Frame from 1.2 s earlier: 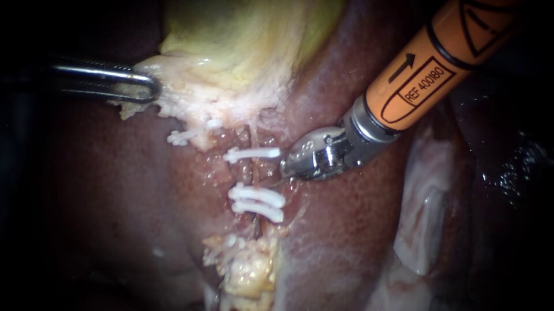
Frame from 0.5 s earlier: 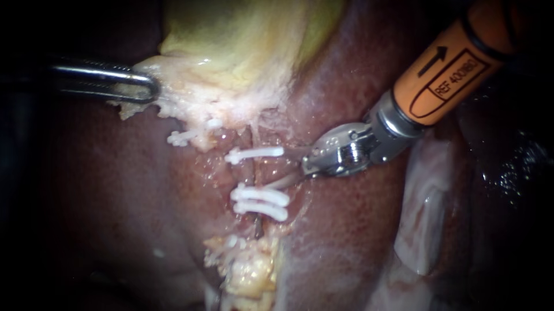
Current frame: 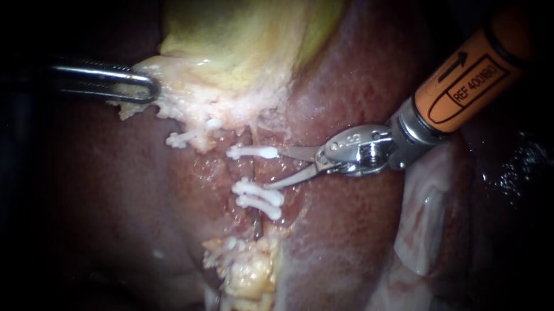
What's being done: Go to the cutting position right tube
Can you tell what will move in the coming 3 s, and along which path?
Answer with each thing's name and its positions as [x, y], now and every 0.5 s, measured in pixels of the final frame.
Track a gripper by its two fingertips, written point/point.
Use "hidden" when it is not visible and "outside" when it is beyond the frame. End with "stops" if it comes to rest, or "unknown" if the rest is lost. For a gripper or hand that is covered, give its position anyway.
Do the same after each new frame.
thin tube with three white clips: [256, 181] [256, 181] [255, 181] [254, 181] [253, 183] [250, 186] [248, 189]
right gripper: [263, 188]/[271, 150] [254, 194]/[256, 156] [244, 201]/[241, 162] [229, 205]/[226, 166] [216, 208]/[214, 169] [212, 213]/[206, 173] [208, 218]/[198, 177]

